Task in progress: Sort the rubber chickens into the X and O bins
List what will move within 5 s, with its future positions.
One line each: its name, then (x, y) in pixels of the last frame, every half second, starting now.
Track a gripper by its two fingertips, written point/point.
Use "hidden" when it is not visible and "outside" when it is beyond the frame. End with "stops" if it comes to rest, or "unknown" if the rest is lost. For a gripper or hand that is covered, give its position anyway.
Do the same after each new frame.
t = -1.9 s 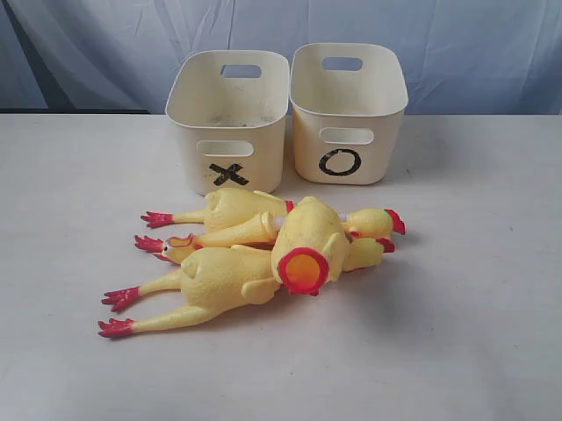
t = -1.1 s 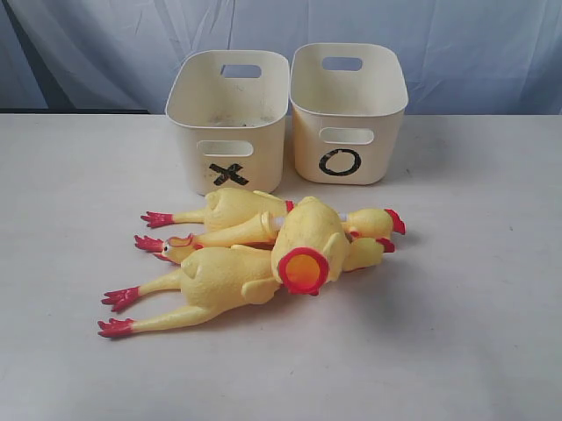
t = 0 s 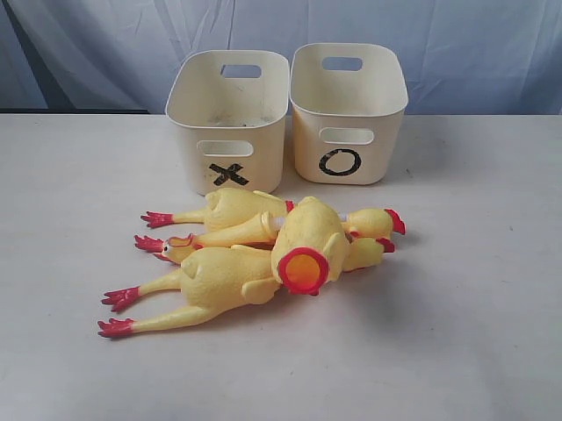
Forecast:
robot's left gripper: outside outside outside outside outside (111, 193)/(111, 193) (171, 145)/(172, 145) (206, 218)/(206, 217) (240, 260)/(240, 260) (267, 257)/(278, 289) (273, 246)/(292, 288)

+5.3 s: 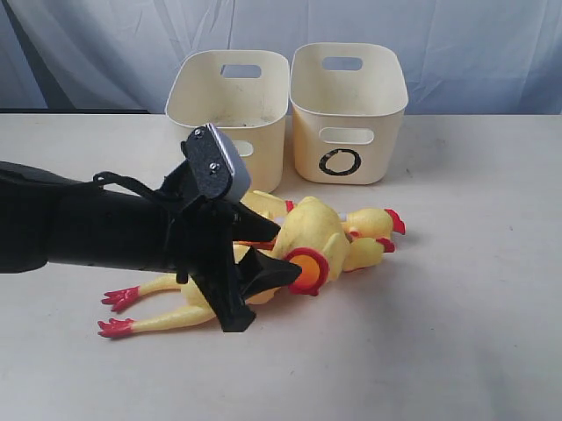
headless rubber chicken body: (311, 243) (311, 243) (311, 243) (311, 243) (312, 242) (312, 241) (312, 240) (312, 239) (314, 228) (309, 207) (304, 189)
robot's left gripper: (278, 233)/(299, 276) (279, 226)/(302, 268) (283, 228)/(306, 269) (280, 234)/(303, 274) (279, 244)/(302, 284) (283, 239)/(304, 274) (285, 245)/(304, 276) (289, 253)/(297, 266) (286, 231)/(291, 239) (268, 183)/(273, 190) (257, 158)/(263, 165)

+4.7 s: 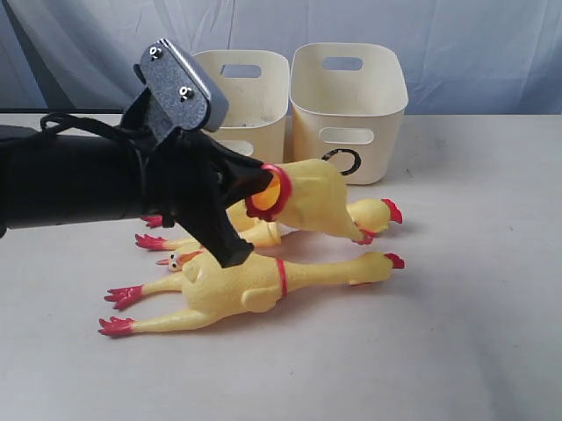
headless rubber chicken body: (305, 196) (303, 184) (291, 124) (278, 63) (238, 42) (232, 51) (225, 78) (230, 100) (232, 113) (232, 131) (232, 138)
robot's left gripper: (265, 171)/(270, 178) (259, 158)/(265, 164) (264, 160)/(270, 165) (237, 39)/(244, 44) (161, 2)/(169, 7) (202, 24)/(208, 28) (196, 53)/(201, 58) (199, 61)/(208, 70) (180, 46)/(204, 70) (171, 19)/(199, 43) outside

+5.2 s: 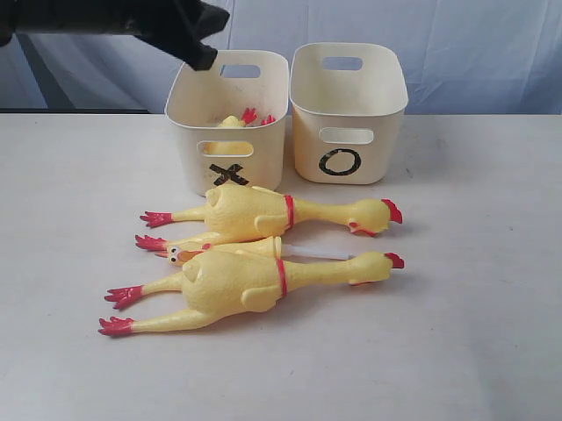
robot's left gripper: outside/(230, 22) (214, 135)/(223, 161) (267, 194)/(273, 221) (265, 220)/(270, 245) (294, 225)/(298, 253) (296, 217)/(300, 245) (279, 223)/(280, 250) (274, 234)/(275, 260) (274, 241)/(275, 267) (273, 245)/(273, 270) (272, 249)/(273, 273)

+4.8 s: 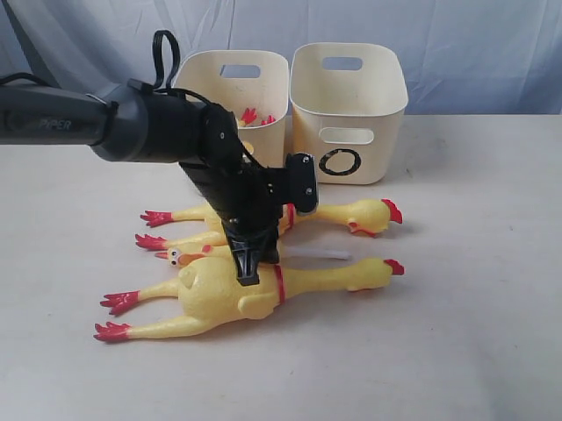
rubber chicken head with white tube: (242, 254) (241, 250) (240, 248) (230, 240) (219, 203) (236, 118) (250, 38) (246, 44) (200, 39) (211, 74) (209, 86)
whole yellow rubber chicken: (243, 292) (242, 295) (241, 296) (235, 300) (229, 305) stops
robot's left gripper: (273, 245)/(273, 269) (273, 248)/(273, 280) (272, 251)/(273, 278) (267, 251)/(267, 279) (259, 207)/(262, 234) (276, 76)/(293, 105) outside outside outside (212, 21)/(238, 23) (209, 38)/(234, 40)

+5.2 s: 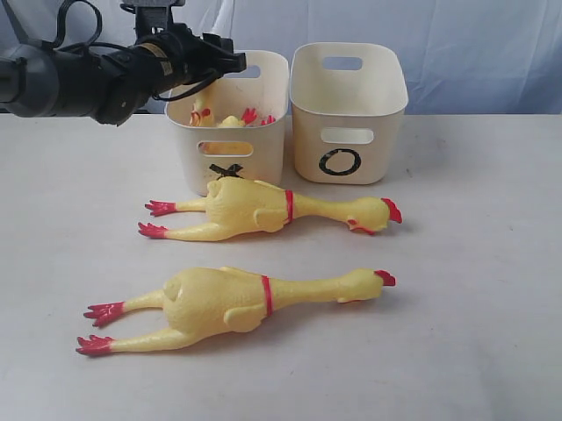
rubber chicken head with white tube: (208, 90) (229, 103) stops
robot's left gripper: (206, 44)/(234, 46) (200, 46)/(239, 49) (174, 53)/(188, 54) (128, 100)/(128, 100) (87, 148)/(88, 148) (11, 116)/(11, 116) outside outside outside outside outside
robot's right gripper: outside outside outside outside outside outside outside outside outside (387, 224)/(387, 224) (352, 265)/(352, 265)

